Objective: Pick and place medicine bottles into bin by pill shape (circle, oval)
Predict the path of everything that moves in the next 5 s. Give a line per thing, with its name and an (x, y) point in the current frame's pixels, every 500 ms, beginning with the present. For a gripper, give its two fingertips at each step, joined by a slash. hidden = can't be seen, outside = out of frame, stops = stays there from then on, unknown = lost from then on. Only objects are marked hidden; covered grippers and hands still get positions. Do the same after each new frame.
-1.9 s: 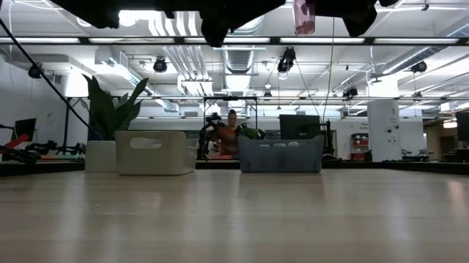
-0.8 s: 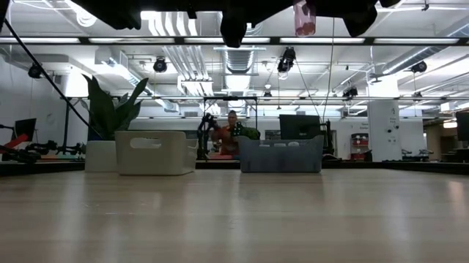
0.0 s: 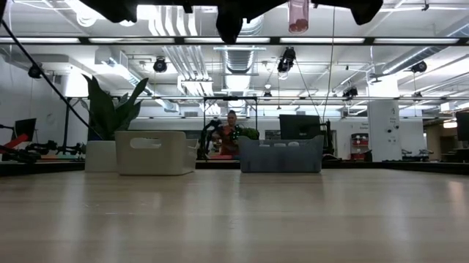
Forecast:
pink translucent medicine bottle: (298, 7) (223, 68) (174, 115) (168, 129) hidden hidden hidden hidden hidden hidden hidden
robot's left gripper: outside (251, 49)/(256, 46) (182, 109)/(186, 111) (175, 126)/(175, 129) (175, 124)/(175, 129) (201, 75)/(204, 70) (100, 19)/outside outside outside outside outside
robot's right gripper: outside/(311, 2) (328, 6)/(325, 19) (326, 41)/(325, 44) (324, 52)/(324, 54) stops

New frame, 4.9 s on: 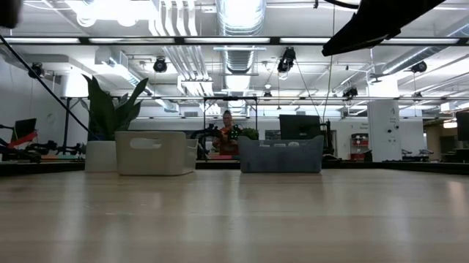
amber medicine bottle with white cap: hidden hidden hidden hidden (180, 85) (168, 109) (155, 133) hidden hidden hidden hidden
robot's left gripper: outside outside outside (33, 117)/(24, 112) (175, 85)/(178, 83) (160, 119)/(164, 120) (157, 126)/(161, 127) (152, 125)/(159, 126) (168, 58)/(165, 52) (142, 19)/(140, 17) (117, 37)/(117, 37)
robot's right gripper: (325, 50)/(323, 55) (325, 50)/(323, 54) (325, 50)/(323, 55) (325, 51)/(324, 55) (326, 52)/(324, 55) (331, 60)/(328, 62) (331, 60)/(328, 61) (331, 60)/(328, 61) (340, 62)/(335, 62) (359, 54)/(353, 57) (372, 49)/(364, 52)

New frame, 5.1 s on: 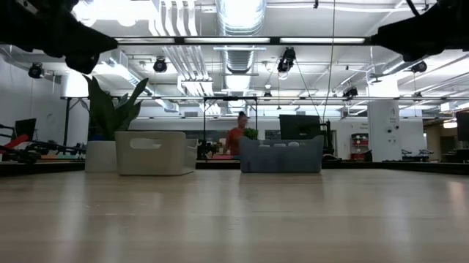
robot's left gripper: (115, 39)/(115, 39) (102, 24)/(102, 24) (105, 50)/(105, 50) (106, 56)/(106, 56) (108, 67)/(108, 67) (108, 76)/(108, 76) (108, 83)/(108, 83) (108, 87)/(108, 87) stops
robot's right gripper: (373, 48)/(366, 52) (374, 57)/(369, 59) (367, 84)/(364, 83) (365, 84)/(365, 87) stops

